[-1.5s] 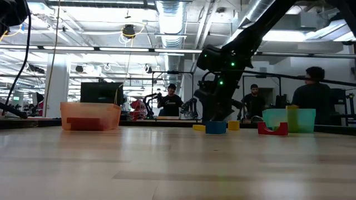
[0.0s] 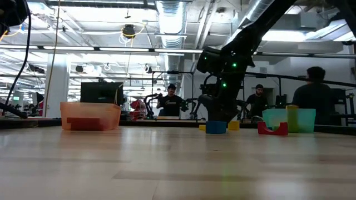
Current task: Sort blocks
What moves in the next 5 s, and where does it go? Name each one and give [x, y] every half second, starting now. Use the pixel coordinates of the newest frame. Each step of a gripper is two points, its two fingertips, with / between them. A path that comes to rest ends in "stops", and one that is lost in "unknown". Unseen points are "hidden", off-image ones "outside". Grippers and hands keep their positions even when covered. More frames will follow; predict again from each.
flat yellow block: [212, 128] [213, 128] [215, 128] [215, 128] [214, 128] [220, 119] [268, 88] [286, 98] [285, 124] stops
robot's left gripper: outside outside [31, 34]/outside [47, 39]/[11, 31] [47, 38]/[11, 29] [50, 34]/[14, 23] [82, 37]/[58, 35] [129, 58]/[120, 60] [155, 89]/[154, 95] [184, 95]/[189, 94] [207, 112]/[217, 114]
robot's right gripper: [209, 129]/[220, 128] [214, 129]/[219, 128] [227, 102]/[227, 102] [214, 120]/[223, 119] [217, 134]/[223, 133] [221, 124]/[223, 124] [268, 91]/[271, 90] [288, 99]/[292, 97] [286, 105]/[294, 100] [275, 95]/[288, 89] [261, 80]/[273, 78]

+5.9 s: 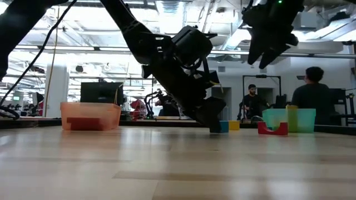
thick blue block: [219, 127] [219, 127] [219, 127] [219, 127] [219, 127] [219, 127] [219, 127] [221, 127] [214, 115] [174, 65] [93, 19]
robot's left gripper: [208, 122]/[219, 128] [209, 121]/[220, 127] [207, 123]/[217, 129] [213, 110]/[226, 112] [210, 112]/[222, 113] [213, 109]/[229, 109] [208, 120]/[224, 121] [217, 129]/[232, 132] [212, 129]/[217, 132] [184, 71]/[185, 72] [97, 20]/[91, 16]
robot's right gripper: [249, 65]/[260, 68] [252, 63]/[262, 68] [252, 63]/[262, 68] [251, 62]/[261, 67] [249, 61]/[260, 67] [248, 61]/[259, 66] [248, 61]/[258, 66] [247, 60]/[258, 66] [246, 60]/[257, 66] [243, 58]/[254, 65] [223, 45]/[235, 57]

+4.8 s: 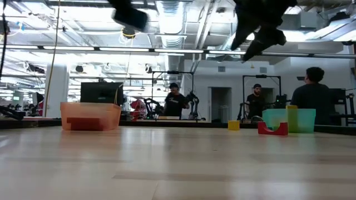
thick blue block: [130, 18] [43, 19] hidden hidden hidden hidden hidden hidden hidden hidden hidden
red arch block: [273, 128] [273, 128] [273, 128] [273, 128] [273, 128] [271, 128] [250, 119] [174, 86] [124, 77] [103, 84] [107, 106]
robot's left gripper: [138, 29]/[135, 27] [35, 26]/[20, 21] outside outside outside outside outside outside outside outside outside
robot's right gripper: [232, 52]/[245, 61] [225, 53]/[238, 62] [252, 80]/[260, 80] [265, 120]/[273, 114] [264, 132]/[273, 127] [259, 134]/[266, 131] [243, 127]/[248, 126] [160, 65]/[164, 70] [112, 64]/[117, 68] [93, 71]/[97, 76] [89, 70]/[98, 81]

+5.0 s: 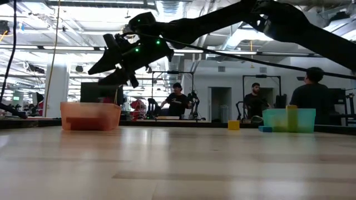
red arch block: [107, 106] [104, 121] stops
yellow cube: [234, 126] [234, 126] [234, 126] [234, 126] [234, 126] [234, 126] [234, 126] [234, 126] [229, 125] [206, 125] [180, 126]
robot's left gripper: outside outside outside [150, 3]/outside [183, 16]/[185, 15] [201, 67]/[207, 65] [216, 67]/[221, 64] [182, 30]/[178, 22] [146, 65]/[136, 58] [140, 66]/[126, 58] [140, 69]/[128, 64]
robot's right gripper: [89, 70]/[98, 81] [108, 67]/[119, 77] [151, 28]/[161, 37] outside outside outside [287, 68]/[296, 60] [248, 88]/[260, 85] [229, 109]/[241, 110] [214, 122]/[224, 128] [202, 102]/[211, 109]

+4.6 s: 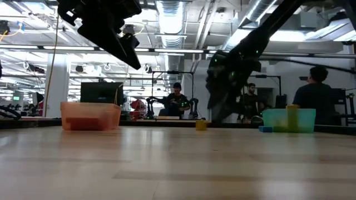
yellow cube: [201, 125] [175, 126] [148, 127] [127, 128] stops
flat blue block: [265, 129] [265, 129] [265, 129] [265, 129] [265, 129] [271, 127] [274, 128] [275, 129] [270, 129] [257, 124] [219, 73]
robot's left gripper: [138, 67]/[124, 59] [140, 70]/[129, 66] [133, 78]/[122, 74] [133, 78]/[121, 73] [132, 77]/[119, 72] [131, 78]/[118, 73] [130, 78]/[117, 74] [131, 78]/[117, 74] [130, 78]/[115, 73] [130, 76]/[115, 78] [143, 18]/[125, 25]
robot's right gripper: [208, 111]/[217, 123] [194, 102]/[203, 110] [171, 108]/[179, 122] [217, 107]/[227, 110] [251, 130]/[259, 127] [241, 130]/[254, 131] [255, 116]/[265, 113] [277, 125]/[289, 122] [277, 140]/[290, 138] [272, 136]/[273, 136] [222, 80]/[223, 83]

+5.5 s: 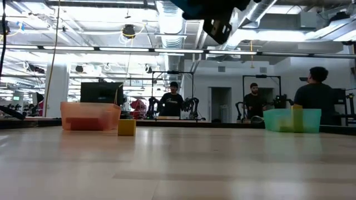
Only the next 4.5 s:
flat blue block: [186, 4] hidden [185, 1] [185, 1] [185, 3] [179, 4] [162, 3] [100, 3] hidden hidden
robot's right gripper: [189, 4]/[188, 11] outside outside outside outside outside/[175, 10] [187, 18]/[187, 36] [199, 37]/[199, 51] [201, 37]/[200, 51] [201, 29]/[200, 46]

